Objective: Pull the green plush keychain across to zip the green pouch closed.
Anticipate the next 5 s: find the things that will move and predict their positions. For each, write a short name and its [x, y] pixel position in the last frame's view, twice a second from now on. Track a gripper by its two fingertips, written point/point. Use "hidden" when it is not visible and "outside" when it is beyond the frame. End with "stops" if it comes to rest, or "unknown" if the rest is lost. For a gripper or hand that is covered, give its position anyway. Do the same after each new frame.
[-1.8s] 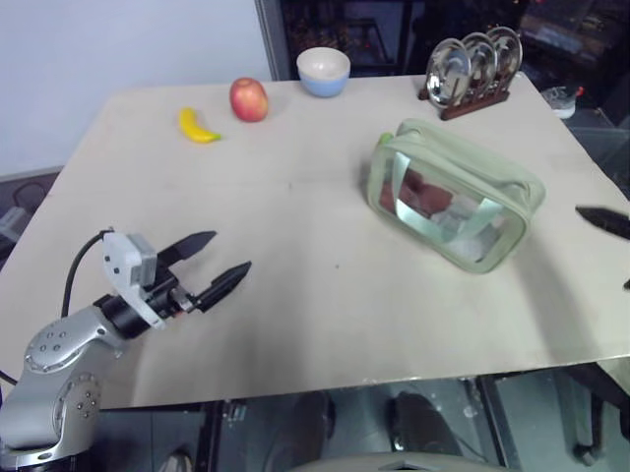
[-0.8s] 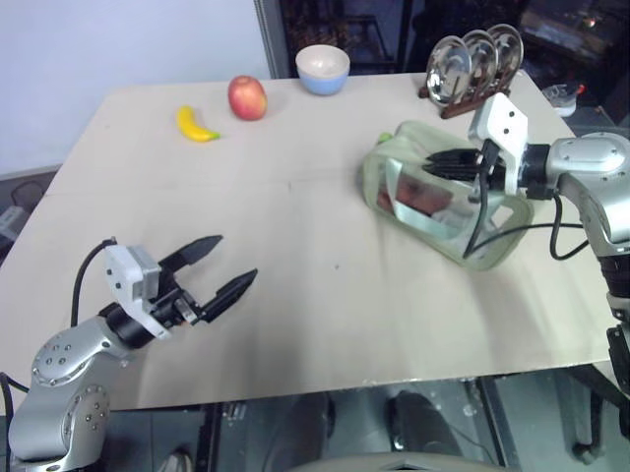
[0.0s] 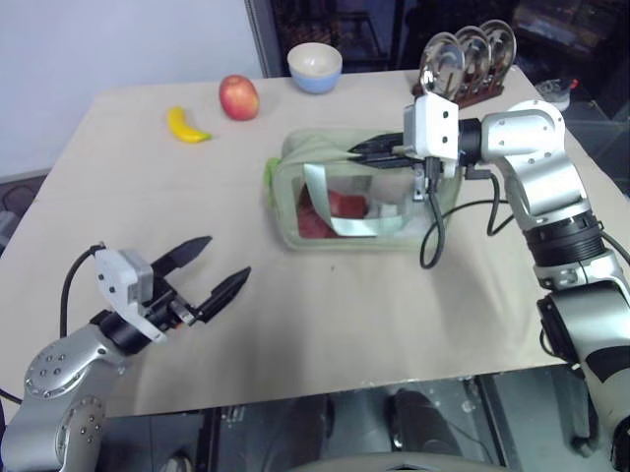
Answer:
green zip pouch: [366, 189] [362, 209] [362, 218] stops
green plush keychain: [273, 177] [267, 204] [267, 216] [266, 216] [268, 215] [258, 211] [269, 180] [280, 179] [274, 197] [264, 207] [255, 216]
left gripper: [212, 237]/[250, 266] [214, 232]/[253, 261] [226, 231]/[262, 258] [239, 230]/[270, 242] [266, 230]/[277, 237] [254, 222]/[258, 227] [248, 179]/[253, 182] [253, 177]/[264, 187] [249, 196]/[265, 211] [240, 201]/[258, 215] [232, 206]/[251, 219]
right gripper: [348, 150]/[348, 159] [344, 181]/[347, 204] [352, 198]/[352, 217] [354, 205]/[352, 214] [353, 206]/[352, 215] [352, 208]/[351, 217] [350, 208]/[349, 218] stops

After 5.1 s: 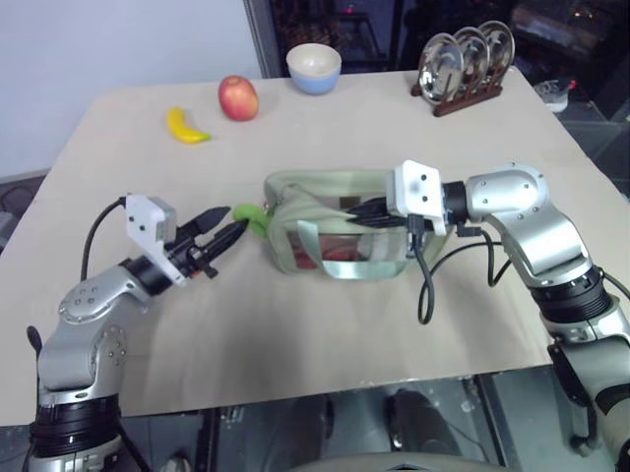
green zip pouch: [358, 221] [358, 220] [358, 219] [357, 218] [357, 217] [356, 216] [355, 215] [354, 214] [353, 214] [343, 207] [331, 197]
green plush keychain: [253, 218] [241, 173] [296, 168] [313, 171] [309, 168] [305, 165] [302, 162] [299, 161] [295, 161] [328, 142] [370, 118]
left gripper: [230, 207]/[249, 219] [229, 166]/[242, 176] [280, 147]/[297, 176] [292, 163]/[312, 201] [288, 194]/[302, 217] [284, 225]/[292, 233] [282, 230]/[289, 234] [281, 229]/[288, 233] [281, 229]/[288, 233] [273, 225]/[280, 229] [263, 220]/[271, 224]
right gripper: [346, 210]/[345, 220] [346, 211]/[345, 221] [344, 211]/[344, 220] [344, 207]/[344, 220] [344, 200]/[344, 221] [344, 192]/[344, 221] [326, 156]/[324, 194] [307, 140]/[304, 173] [296, 152]/[296, 162] [332, 134]/[331, 141] [381, 109]/[377, 117]

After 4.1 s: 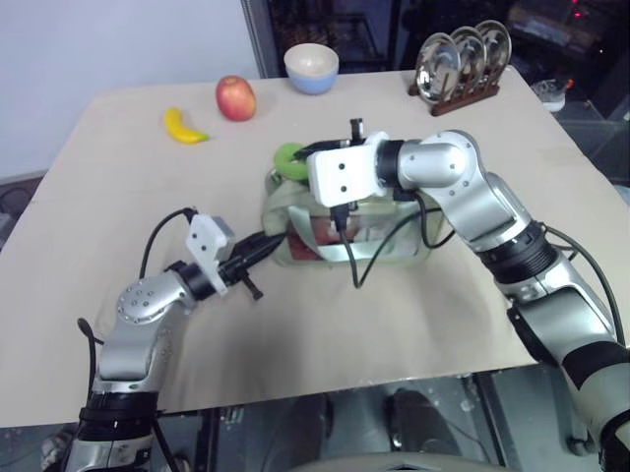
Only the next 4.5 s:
green zip pouch: [352, 214] [341, 205] [329, 195] [322, 192] [322, 196] [320, 195] [318, 194] [316, 195] [315, 194] [313, 208]
green plush keychain: [294, 161] [336, 137] [378, 113] [426, 128] [432, 174] [423, 186] [414, 198] [402, 212] [392, 215] [402, 221]
left gripper: [281, 229]/[287, 233] [271, 224]/[278, 228] [261, 219]/[269, 222] [255, 216]/[263, 219] [251, 212]/[261, 216] [243, 199]/[256, 207] [235, 186]/[251, 199] [238, 197]/[256, 212] [238, 217]/[259, 228] [226, 224]/[254, 233]
right gripper: [293, 154]/[294, 159] [342, 129]/[341, 136] [390, 104]/[387, 112] [442, 127]/[437, 134] [445, 177]/[440, 182] [431, 185]/[426, 191] [416, 193]/[411, 200] [401, 207]/[396, 213] [387, 207]/[383, 213] [412, 197]/[394, 230]

